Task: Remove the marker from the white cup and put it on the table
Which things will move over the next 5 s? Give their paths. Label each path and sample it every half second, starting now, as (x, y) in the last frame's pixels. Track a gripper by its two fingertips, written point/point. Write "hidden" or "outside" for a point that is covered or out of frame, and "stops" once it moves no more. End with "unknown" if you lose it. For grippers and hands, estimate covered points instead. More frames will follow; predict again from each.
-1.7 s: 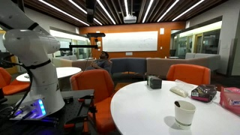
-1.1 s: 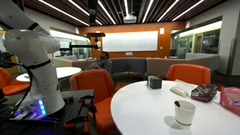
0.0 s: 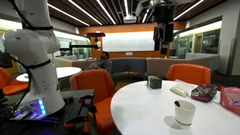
gripper: (164, 54)/(157, 51) (189, 72)/(178, 66) (192, 87)/(180, 78) (193, 89)/(181, 81) (190, 92)/(179, 83) (183, 98)/(177, 91) (183, 101)/(180, 97) (187, 106)/(183, 100) (188, 108)/(185, 103) (184, 110)/(181, 105) (182, 110)/(180, 107)

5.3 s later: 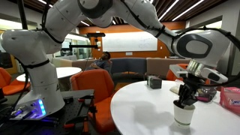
marker with black cap: (181, 111) (182, 109) (182, 97) (175, 87) (155, 85) (151, 86) (146, 86) (141, 88) (142, 92) (142, 98) (142, 99)
gripper: (181, 109)/(179, 107) (182, 107)/(181, 105) (183, 95)/(181, 93) (174, 81)/(173, 80) (153, 84)/(151, 83) (144, 91)/(142, 90) (145, 89)/(143, 88) (142, 88)/(139, 88) (142, 93)/(140, 93) (151, 96)/(141, 95) (152, 92)/(139, 90)

